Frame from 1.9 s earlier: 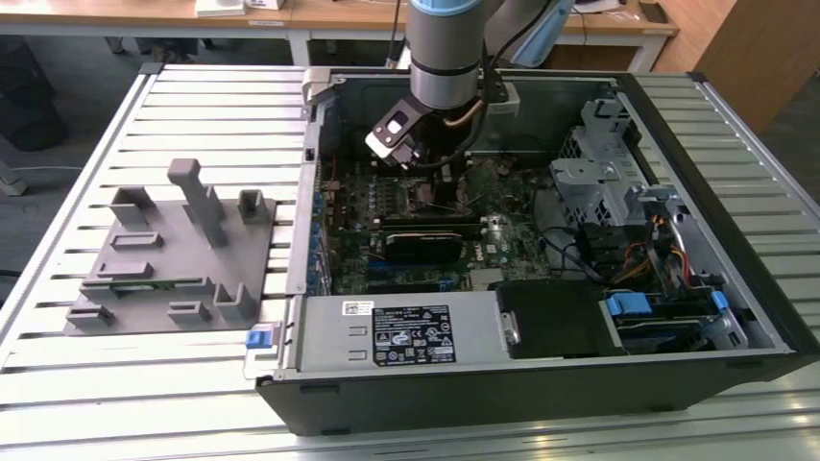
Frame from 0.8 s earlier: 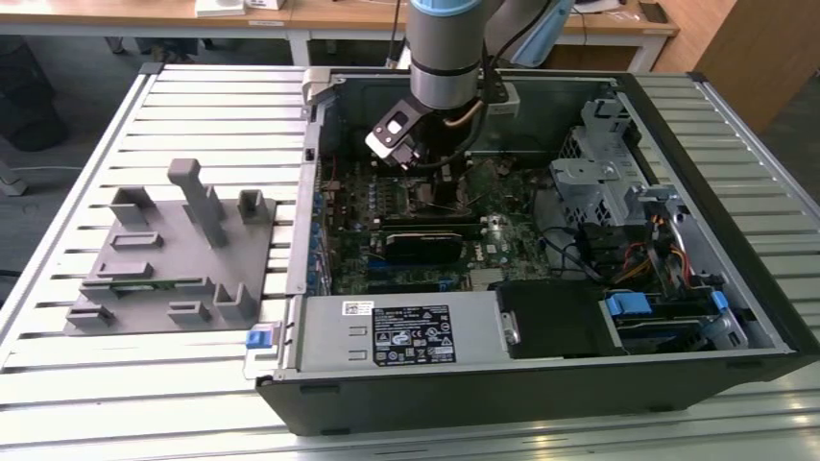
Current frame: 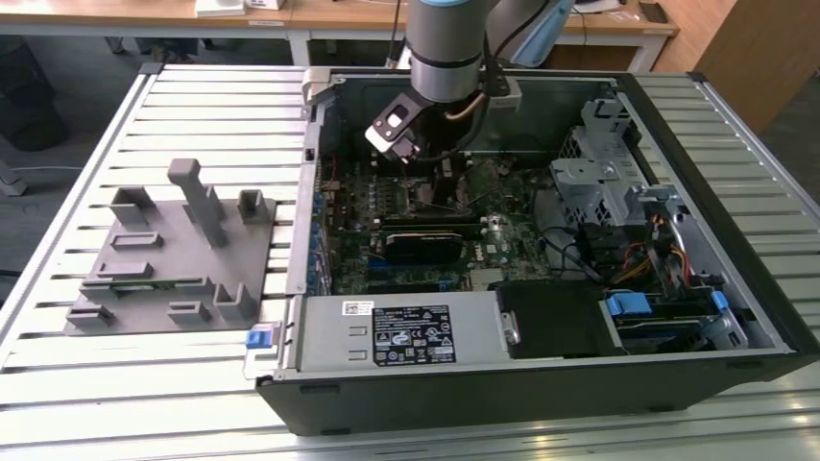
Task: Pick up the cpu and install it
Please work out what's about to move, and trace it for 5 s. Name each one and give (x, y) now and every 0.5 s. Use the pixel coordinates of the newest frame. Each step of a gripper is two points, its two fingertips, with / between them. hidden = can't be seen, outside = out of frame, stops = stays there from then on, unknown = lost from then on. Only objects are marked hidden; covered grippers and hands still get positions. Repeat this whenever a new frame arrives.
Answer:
gripper: (438, 208)/(434, 182) (438, 201)/(435, 185) (437, 194)/(436, 189) (437, 191)/(437, 190) (437, 189)/(437, 189) (437, 189)/(437, 188) (437, 188)/(437, 187) (437, 186)/(437, 185) (438, 183)/(438, 183) (439, 178)/(439, 178) (440, 172)/(440, 172)

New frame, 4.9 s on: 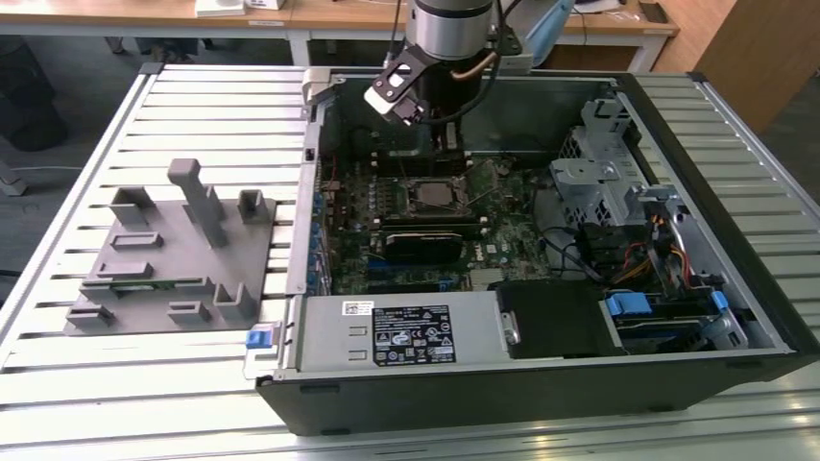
gripper: (439, 173)/(439, 172) (440, 174)/(440, 174) (440, 176)/(440, 176) (447, 176)/(447, 176) (448, 172)/(448, 172) (453, 172)/(453, 171) (460, 171)/(460, 171) (461, 169)/(461, 169) (463, 169)/(463, 169) (467, 169)/(467, 169) (470, 169)/(470, 169)

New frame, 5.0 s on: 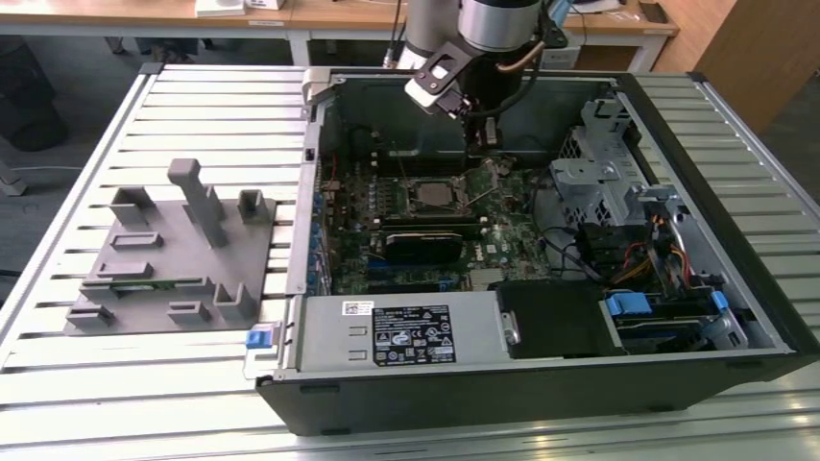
gripper: (470, 169)/(470, 169) (473, 169)/(473, 169) (476, 169)/(476, 169) (478, 169)/(478, 169) (481, 169)/(481, 169) (484, 169)/(484, 169) (487, 169)/(487, 169) (490, 169)/(489, 169) (493, 169)/(493, 169) (499, 169)/(498, 169) (504, 168)/(504, 168)

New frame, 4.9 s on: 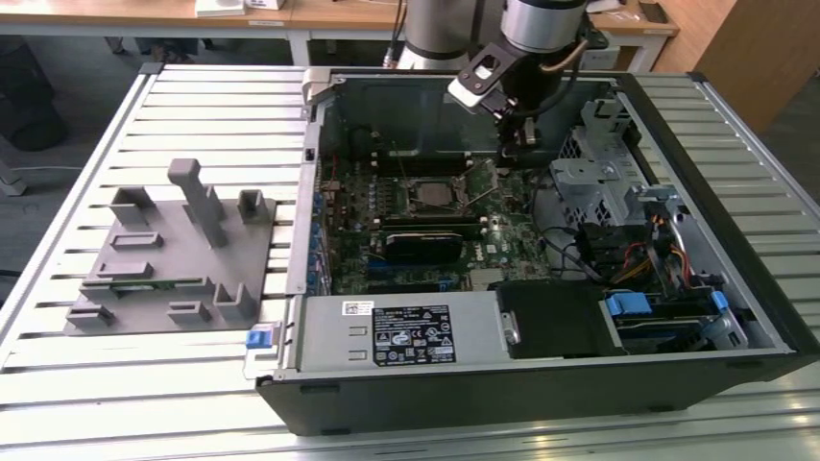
metal CPU socket retention plate: (479, 182) (479, 182) (479, 182) (479, 182) (479, 182) (479, 182) (478, 181) (474, 179) (469, 177) (463, 176) (459, 175)
gripper: (503, 168)/(503, 168) (507, 169)/(507, 168) (509, 170)/(509, 170) (511, 172)/(511, 172) (510, 176)/(510, 176) (507, 177)/(506, 177) (501, 176)/(501, 176) (495, 175)/(495, 175) (487, 175)/(487, 175) (479, 176)/(479, 176) (473, 178)/(473, 177)

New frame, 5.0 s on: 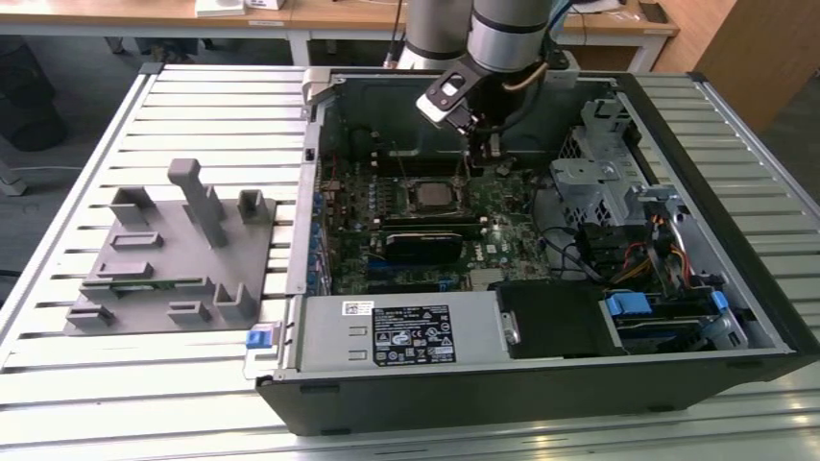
metal CPU socket retention plate: (459, 175) (451, 181) (444, 187) (437, 193) stops
gripper: (473, 178)/(473, 177) (470, 179)/(470, 179) (463, 181)/(463, 181) (447, 184)/(447, 184) (435, 186)/(435, 186) (427, 189)/(427, 188) (422, 191)/(422, 190) (422, 194)/(421, 193) stops

